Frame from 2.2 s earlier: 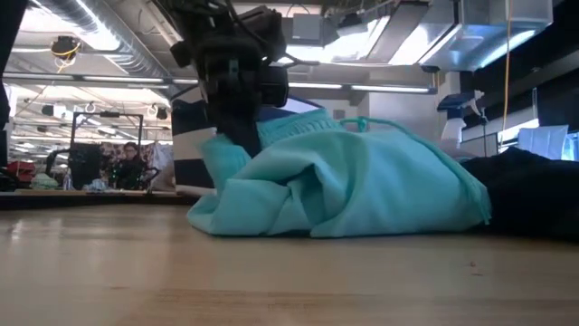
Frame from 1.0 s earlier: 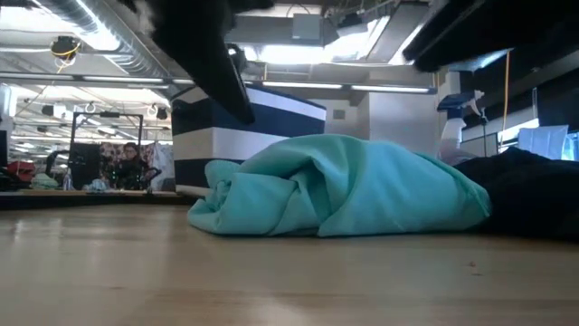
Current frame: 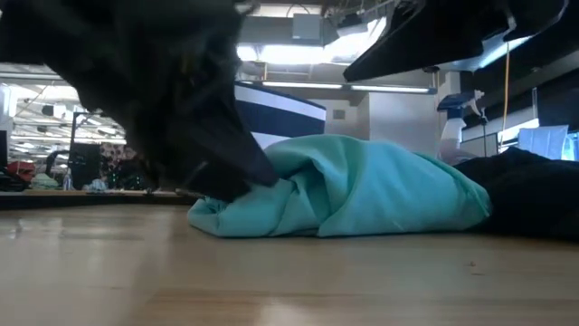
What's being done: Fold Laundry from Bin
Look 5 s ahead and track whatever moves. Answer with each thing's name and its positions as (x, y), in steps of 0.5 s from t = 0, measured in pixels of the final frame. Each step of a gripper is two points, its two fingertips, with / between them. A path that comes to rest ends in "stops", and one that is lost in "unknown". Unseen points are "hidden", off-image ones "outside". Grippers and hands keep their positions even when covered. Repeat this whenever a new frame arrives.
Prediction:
turquoise shorts: (342, 188) (343, 186) (343, 185) (344, 185) (349, 192) (346, 193) (325, 191) (267, 192) (233, 186) (224, 184) (222, 187)
robot's left gripper: (254, 197)/(271, 177) (282, 187)/(300, 164) (292, 181)/(310, 159) (313, 153)/(333, 131) (339, 220)/(368, 207) (352, 230)/(353, 230) (258, 194)/(258, 194) (160, 224)/(160, 224) (120, 199)/(109, 198) (121, 56)/(89, 11) (183, 151)/(187, 152)
robot's right gripper: (351, 62)/(342, 66) (337, 121)/(332, 125) (335, 127)/(332, 133) (332, 120)/(329, 127) (331, 119)/(328, 126) (346, 137)/(342, 141) (387, 158)/(378, 162) (369, 198)/(369, 199) (343, 161)/(342, 167) (331, 146)/(330, 152) (315, 122)/(314, 129)

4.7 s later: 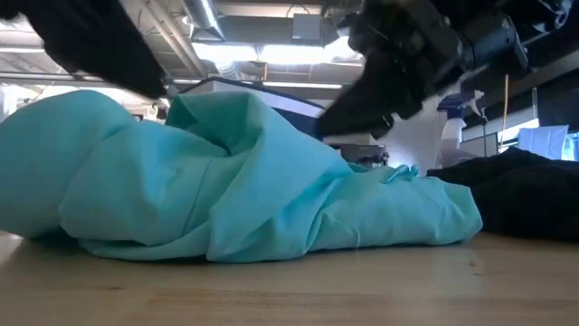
turquoise shorts: (222, 183) (222, 190) (222, 188) (222, 185) (222, 185) (230, 187) (244, 191) (224, 199) (200, 198) (192, 187) (192, 187)
robot's left gripper: (158, 90)/(153, 73) (188, 173)/(193, 176) (169, 111)/(170, 105) (42, 110)/(17, 92) (45, 158)/outside (143, 168)/(129, 136) (198, 228)/(210, 218) (168, 237)/(168, 236) (107, 225)/(98, 221) (102, 59)/(73, 13) (223, 113)/(230, 104)
robot's right gripper: (314, 118)/(313, 126) (310, 121)/(310, 127) (301, 132)/(303, 137) (297, 123)/(298, 129) (295, 119)/(297, 126) (296, 117)/(296, 124) (298, 165)/(298, 168) (311, 188)/(311, 189) (287, 156)/(287, 157) (292, 107)/(291, 116) (320, 137)/(317, 142)

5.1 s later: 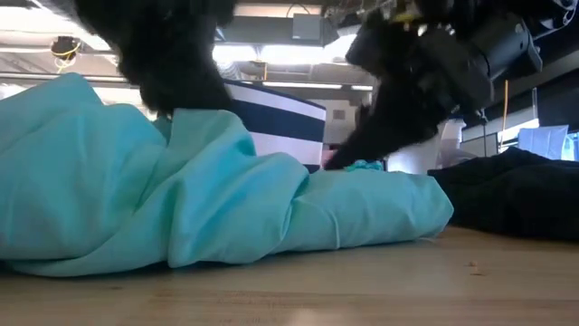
turquoise shorts: (192, 187) (186, 193) (183, 197) (183, 197) (183, 197) (172, 201) (197, 205) (199, 205) (198, 207) (192, 213) (191, 211)
robot's left gripper: (232, 134)/(239, 126) (121, 215)/(101, 210) (148, 54)/(133, 22) (167, 52)/(156, 22) outside outside (117, 51)/(74, 22) (145, 92)/(132, 89) (160, 153)/(151, 154) (148, 163)/(133, 155) (167, 137)/(154, 129)
robot's right gripper: (325, 153)/(321, 157) (349, 193)/(345, 191) (339, 100)/(333, 108) (356, 107)/(342, 106) (376, 207)/(323, 168) (353, 245)/(323, 196) (365, 187)/(355, 165) (420, 157)/(393, 145) (433, 161)/(415, 200) (336, 165)/(347, 196) (319, 170)/(330, 199)

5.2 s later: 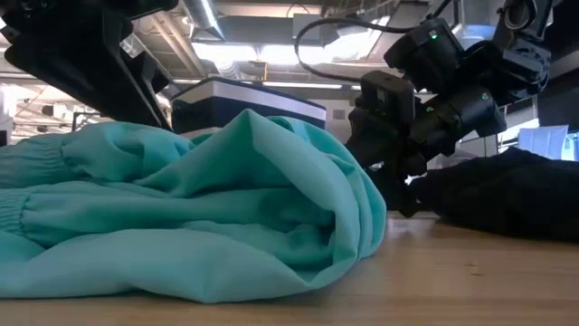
turquoise shorts: (190, 210) (190, 208) (244, 197) (384, 170) (483, 159) (498, 152) (501, 156) (501, 161) (501, 161) (499, 168) (508, 167)
robot's left gripper: (166, 138)/(153, 131) (188, 133)/(179, 128) (202, 117)/(194, 112) (218, 108)/(214, 103) (219, 108)/(215, 103) (221, 107)/(217, 102) (224, 104)/(221, 99) (224, 103)/(221, 98) stops
robot's right gripper: (320, 170)/(330, 200) (314, 172)/(315, 174) (330, 115)/(330, 116) (396, 72)/(396, 72) (481, 53)/(481, 53) (546, 71)/(546, 71) (559, 79)/(562, 83) (523, 64)/(526, 75) (460, 11)/(451, 34) (528, 130)/(512, 136) outside

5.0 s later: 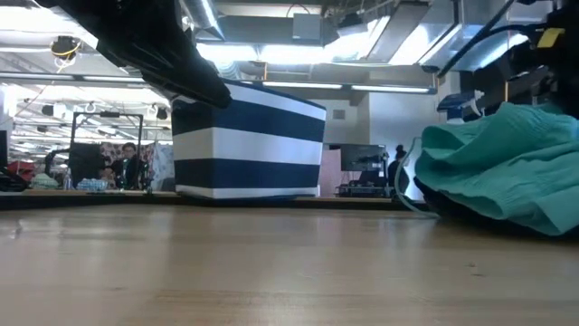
turquoise shorts: (508, 167) (505, 172) (505, 175) (505, 177) (505, 177) (505, 177) (507, 177) (505, 175) (505, 180) stops
robot's left gripper: (227, 101)/(224, 95) (227, 101)/(224, 94) (228, 99)/(225, 93) (228, 99)/(224, 93) (280, 71)/(280, 61) (318, 84)/(320, 78) (317, 87)/(319, 82) (317, 80)/(317, 74) stops
robot's right gripper: outside (511, 86)/(503, 94) (513, 154)/(503, 156) (507, 103)/(502, 111) outside/(576, 104) outside outside outside (531, 111)/(531, 111) (516, 162)/(516, 162) (480, 120)/(481, 120)

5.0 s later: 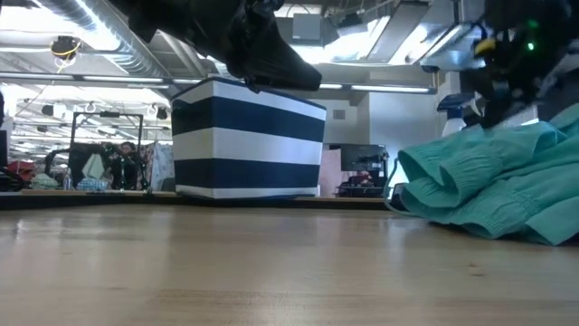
navy and white striped bin: (247, 142) (247, 142) (247, 142) (247, 143) (248, 143) (247, 144) (250, 144) (257, 142) (270, 136) (275, 129) (272, 126)
grey garment: hidden hidden hidden hidden hidden hidden hidden hidden hidden (237, 148) (236, 162)
robot's left gripper: (316, 80)/(316, 74) (280, 46)/(281, 43) (252, 85)/(256, 85) (242, 77)/(249, 78) (249, 86)/(254, 90) (242, 99)/(245, 101) (229, 124)/(229, 125) (213, 150)/(213, 150) (207, 162)/(207, 162) (208, 163)/(208, 163) (208, 156)/(208, 156)
robot's right gripper: (480, 120)/(481, 120) (408, 55)/(409, 55) (355, 45)/(355, 46) (324, 59)/(333, 61) (324, 72)/(333, 76) (330, 61)/(338, 65) (326, 14)/(335, 20) (308, 14)/(315, 21) (275, 61)/(283, 65) (254, 104)/(268, 104) (257, 126)/(274, 127)

